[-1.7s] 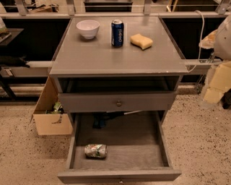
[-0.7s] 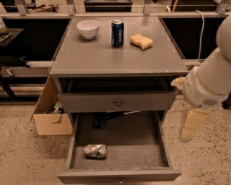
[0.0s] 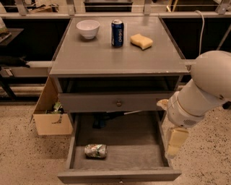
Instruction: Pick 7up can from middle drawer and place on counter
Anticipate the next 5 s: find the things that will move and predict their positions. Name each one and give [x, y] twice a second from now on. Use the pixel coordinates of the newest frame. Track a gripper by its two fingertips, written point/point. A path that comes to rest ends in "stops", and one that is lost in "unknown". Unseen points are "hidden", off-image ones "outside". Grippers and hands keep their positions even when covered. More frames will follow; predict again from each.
robot gripper: [170, 158]/[157, 104] [157, 158]/[147, 106] [144, 159]/[137, 109] [128, 162]/[122, 117] [113, 166]/[112, 125] [113, 165]/[111, 126] [110, 163]/[109, 126] [106, 161]/[106, 126] [103, 161]/[103, 129] [101, 160]/[101, 133] [99, 155]/[98, 143]

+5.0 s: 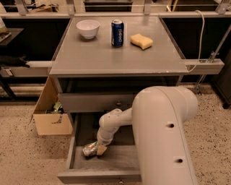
crumpled 7up can: [93, 149] [95, 146] [96, 143] [97, 140] [98, 138] [97, 133] [98, 122] [99, 107] [99, 92] [99, 91] [97, 80]
robot gripper: [99, 155]/[98, 143] [100, 152]/[100, 138] [101, 150]/[102, 133] [102, 148]/[103, 130] [103, 147]/[104, 128] [101, 141]/[103, 122] [102, 130]/[104, 112] [103, 116]/[106, 98] [103, 101]/[106, 82] [103, 100]/[106, 81] [102, 90]/[105, 71]

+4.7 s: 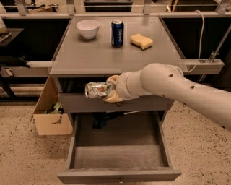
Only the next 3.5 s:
crumpled 7up can: [99, 90] [96, 75] [94, 59] [92, 49] [93, 49] [93, 49] [93, 48] [94, 50]
robot gripper: [103, 100]/[106, 81] [101, 85]/[104, 66] [98, 70]/[102, 51] [97, 60]/[101, 41] [97, 59]/[101, 42] [97, 59]/[102, 42] [97, 59]/[102, 42] [97, 65]/[102, 39]

